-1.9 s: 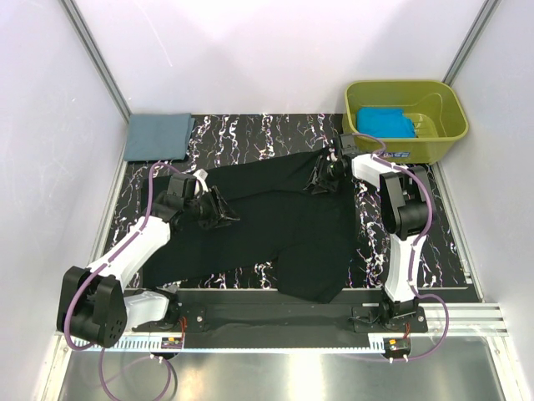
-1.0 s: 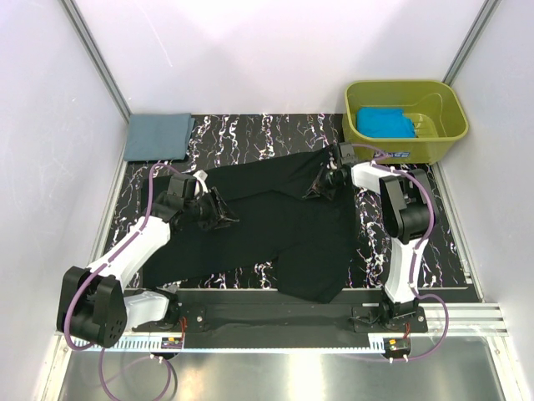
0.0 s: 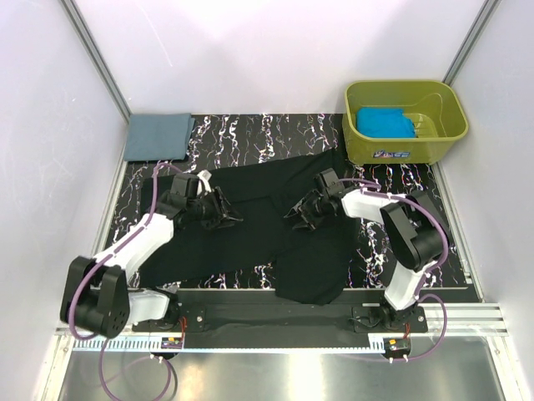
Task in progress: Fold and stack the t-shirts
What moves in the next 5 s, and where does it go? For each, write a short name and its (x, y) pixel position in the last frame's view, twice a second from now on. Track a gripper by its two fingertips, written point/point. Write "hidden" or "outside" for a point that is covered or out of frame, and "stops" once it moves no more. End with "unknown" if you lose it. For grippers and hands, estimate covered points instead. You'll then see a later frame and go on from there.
left gripper: (243, 220)/(234, 225) (283, 215)/(276, 220) (287, 216)/(280, 221) (291, 217)/(283, 222) (293, 219)/(285, 223) (293, 220)/(287, 222) (292, 220)/(289, 221) (288, 221)/(286, 222) (284, 218)/(281, 220) (280, 220)/(278, 221) (273, 223)/(265, 226)
right gripper: (285, 216)/(294, 227) (338, 197)/(346, 202) (338, 200)/(345, 204) (337, 203)/(343, 205) (336, 204)/(343, 206) (336, 204)/(342, 206) (336, 205)/(341, 206) (338, 209)/(341, 210) (338, 219)/(341, 220) (336, 225)/(340, 226) (333, 225)/(344, 230)

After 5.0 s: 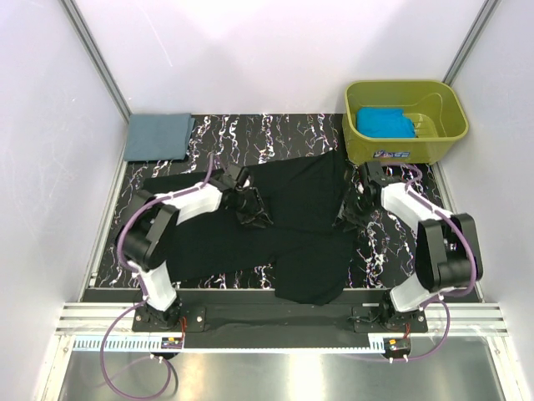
black t-shirt: (257, 223) (256, 224) (254, 222) (251, 208) stops
left gripper: (273, 223)/(265, 226) (209, 190)/(201, 197) (174, 192)/(167, 200) (173, 175)/(166, 184) (167, 179)/(158, 190) (157, 217)/(146, 240) (149, 237)/(141, 259) (144, 242)/(139, 263) (143, 242)/(139, 262) (143, 242)/(139, 262) (146, 246)/(142, 263)
right gripper: (333, 226)/(344, 231) (324, 172)/(343, 177) (315, 159)/(332, 163) (307, 143)/(320, 147) (301, 144)/(321, 148) (305, 183)/(321, 187) (304, 206)/(319, 211) (307, 216)/(322, 221) (314, 225)/(329, 230) (337, 247)/(350, 255) (336, 248)/(347, 255)

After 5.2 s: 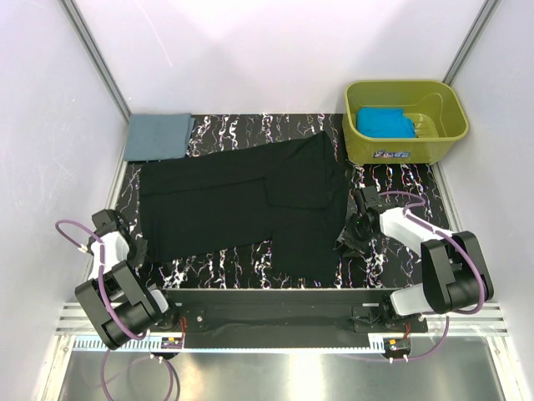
black t-shirt: (250, 206) (253, 207) (255, 209) (255, 205) (249, 193) (249, 187) stops
left gripper: (148, 247)/(143, 263) (147, 250)/(143, 264) (146, 253)/(143, 265) (143, 248)/(140, 255) (139, 227)/(136, 233) (139, 207)/(137, 213) (140, 197)/(137, 202) (140, 192)/(136, 199) (139, 187)/(134, 195) (153, 180)/(144, 194) (192, 186)/(179, 199)
right gripper: (335, 248)/(345, 255) (340, 247)/(347, 253) (345, 245)/(351, 250) (342, 221)/(350, 226) (329, 169)/(340, 173) (329, 155)/(338, 159) (328, 155)/(337, 159) (327, 154)/(337, 158) (325, 153)/(336, 156) (304, 160)/(317, 163) (269, 188)/(281, 189)

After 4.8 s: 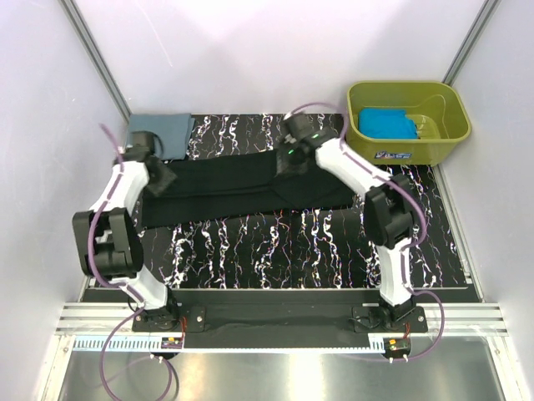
left gripper: (176, 176)/(160, 195) (197, 191)/(186, 202) (198, 194)/(188, 204) (198, 196)/(188, 206) (196, 199)/(185, 207) (207, 195)/(195, 203) (233, 189)/(222, 196) (237, 193)/(230, 198) (238, 195)/(230, 200) (235, 200)/(227, 206) (252, 193)/(244, 198)
right gripper: (277, 174)/(290, 175) (265, 191)/(278, 191) (263, 187)/(275, 188) (262, 185)/(275, 185) (272, 190)/(284, 189) (279, 193)/(289, 192) (275, 189)/(285, 188) (271, 181)/(282, 181) (271, 178)/(283, 179) (273, 179)/(285, 179) (281, 166)/(293, 166)

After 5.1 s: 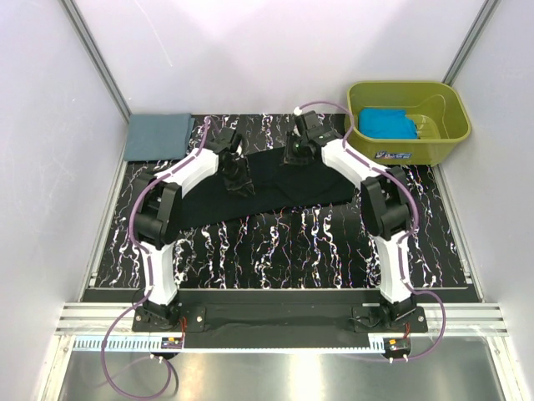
left gripper: (255, 192)/(246, 196) (259, 186)/(251, 190) (259, 186)/(251, 190) (266, 188)/(257, 193) (279, 194)/(269, 199) (287, 189)/(278, 196) (286, 190)/(282, 192) (284, 188)/(280, 191) (281, 188)/(277, 191) (285, 180)/(280, 183) (290, 179)/(284, 182)
right gripper: (282, 165)/(294, 165) (278, 181)/(289, 180) (279, 188)/(289, 186) (286, 187)/(297, 187) (307, 177)/(319, 179) (322, 189)/(333, 191) (333, 187)/(342, 188) (335, 190)/(344, 193) (335, 190)/(344, 193) (335, 190)/(344, 193) (333, 185)/(343, 188)

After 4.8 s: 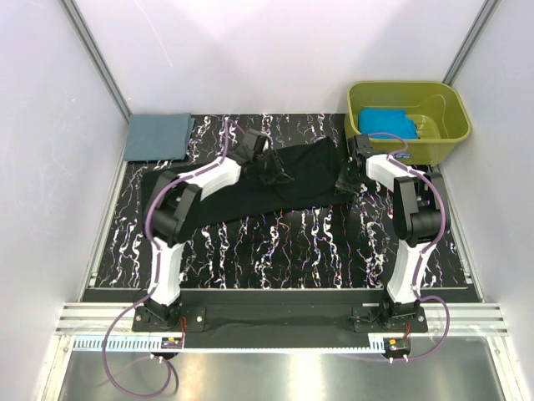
black t-shirt: (248, 185) (248, 185) (247, 185) (243, 185) (238, 189) (236, 191) (236, 191) (240, 192) (258, 205) (263, 209) (260, 210)
left gripper: (294, 179)/(288, 182) (284, 179)/(277, 183) (254, 186)/(246, 190) (227, 205)/(219, 209) (247, 226)/(239, 229) (262, 226)/(253, 230) (237, 217)/(229, 220) (228, 219)/(218, 222) (269, 246)/(260, 248) (262, 215)/(254, 218) (239, 225)/(232, 229)
right gripper: (335, 190)/(345, 193) (329, 174)/(340, 177) (311, 167)/(325, 172) (293, 167)/(309, 172) (289, 160)/(304, 162) (289, 155)/(303, 156) (290, 150)/(305, 151) (290, 147)/(305, 148) (297, 149)/(312, 151) (297, 150)/(312, 152) (291, 150)/(307, 151)

